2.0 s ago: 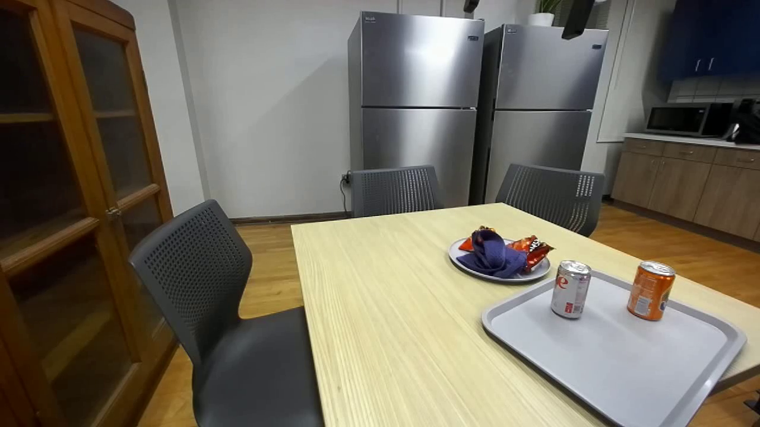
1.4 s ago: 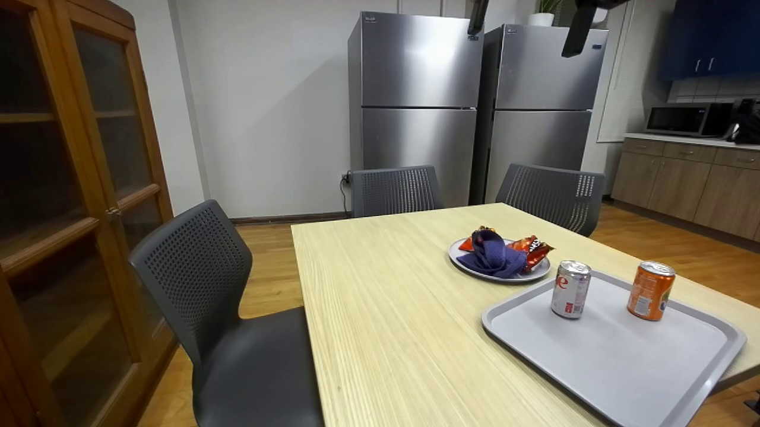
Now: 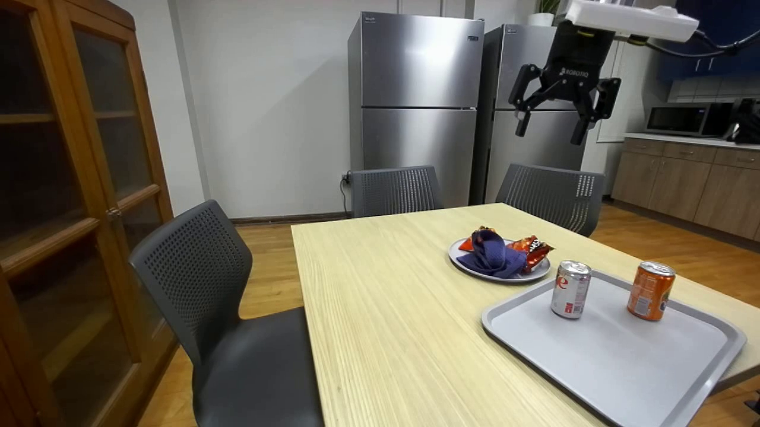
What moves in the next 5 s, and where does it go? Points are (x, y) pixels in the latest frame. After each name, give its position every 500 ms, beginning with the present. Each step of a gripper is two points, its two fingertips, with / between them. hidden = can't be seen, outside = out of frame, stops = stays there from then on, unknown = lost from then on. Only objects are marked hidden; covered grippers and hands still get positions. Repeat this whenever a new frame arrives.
gripper: (572, 143)/(522, 136) (564, 154)/(521, 152) (563, 154)/(520, 151) (563, 155)/(521, 153) (553, 182)/(515, 187) (539, 205)/(504, 212) (531, 216)/(499, 224) (523, 230)/(492, 239) (515, 238)/(485, 249) (511, 244)/(483, 255) (511, 249)/(483, 260)

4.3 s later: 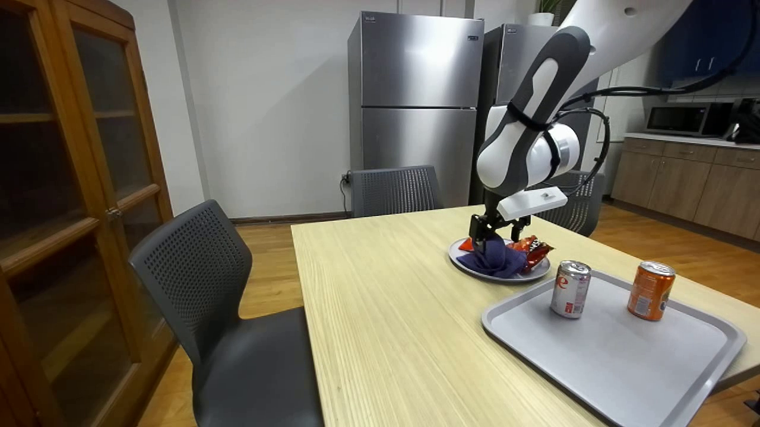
dark blue cloth: (492, 256) (493, 257) (493, 258) (492, 259) (491, 258) (491, 252) (490, 245) (481, 244) (457, 255) (433, 265) (417, 279)
gripper: (513, 241)/(484, 252) (511, 247)/(483, 258) (511, 250)/(483, 262) (506, 255)/(488, 263) (501, 259)/(497, 261) (501, 255)/(498, 257) (500, 235)/(496, 237) (495, 222)/(492, 223) (476, 221)/(472, 222) (444, 236)/(441, 237) (420, 257)/(416, 259)

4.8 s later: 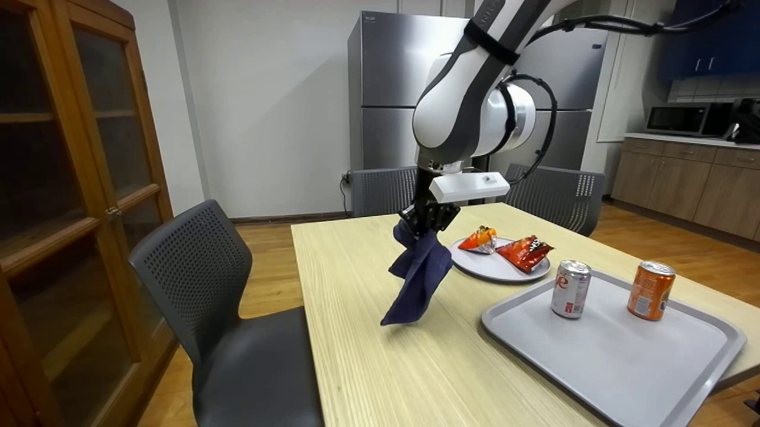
dark blue cloth: (418, 272) (415, 289) (414, 306) (418, 313) stops
gripper: (425, 248)/(421, 249) (421, 272)/(417, 274) (423, 284)/(418, 286) (432, 271)/(408, 279) (446, 240)/(412, 250) (464, 224)/(429, 231) (491, 217)/(455, 219) (501, 214)/(465, 215) (502, 215)/(466, 216) (506, 212)/(472, 213) (498, 215)/(466, 217)

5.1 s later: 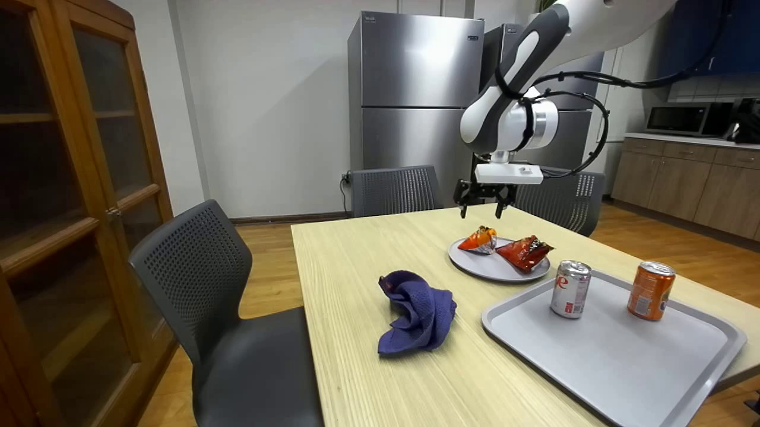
orange snack bag: (480, 241) (480, 241) (480, 241) (480, 241) (480, 241) (476, 240) (473, 239) (472, 228) (470, 222) (467, 228) (464, 233)
gripper: (496, 217)/(464, 218) (492, 221)/(461, 222) (489, 224)/(459, 225) (488, 228)/(458, 229) (485, 230)/(460, 230) (476, 231)/(468, 232) (474, 231)/(473, 231) (471, 217)/(471, 217) (475, 209)/(475, 209) (475, 213)/(475, 213) (467, 222)/(467, 222)

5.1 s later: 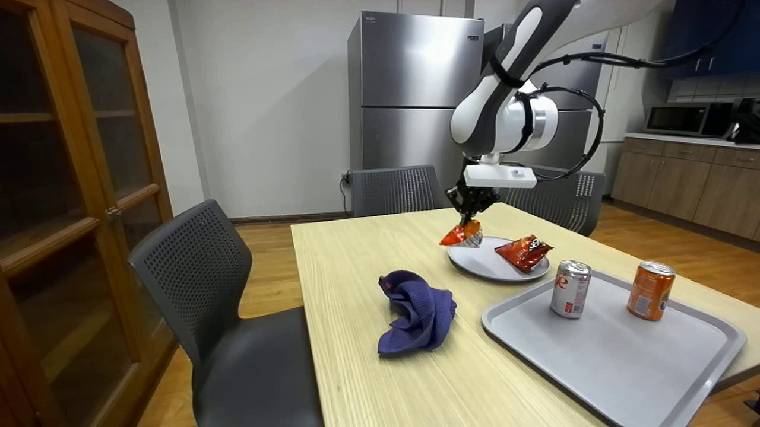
orange snack bag: (463, 235) (456, 249) (452, 261) (453, 269) (454, 277) stops
gripper: (465, 225)/(464, 225) (454, 239)/(454, 239) (453, 249)/(452, 249) (458, 258)/(451, 259) (468, 238)/(442, 240) (489, 217)/(456, 220) (509, 210)/(476, 212) (508, 212)/(475, 214) (508, 212)/(475, 214) (515, 202)/(483, 203) (536, 197)/(503, 197)

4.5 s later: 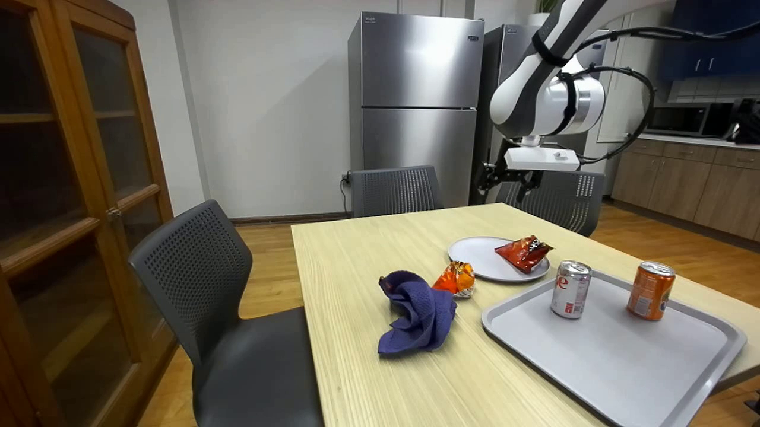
red snack bag: (525, 253) (525, 253) (525, 253) (525, 253) (525, 253) (525, 253) (524, 253) (523, 253) (520, 250) (511, 219) (524, 201)
gripper: (517, 201)/(484, 202) (537, 197)/(504, 197) (541, 211)/(509, 209) (543, 220)/(510, 218) (547, 230)/(514, 228) (548, 237)/(515, 236) (546, 240)/(516, 239) (536, 243)/(524, 242) (528, 240)/(528, 240) (520, 211)/(520, 211) (534, 191)/(534, 191)

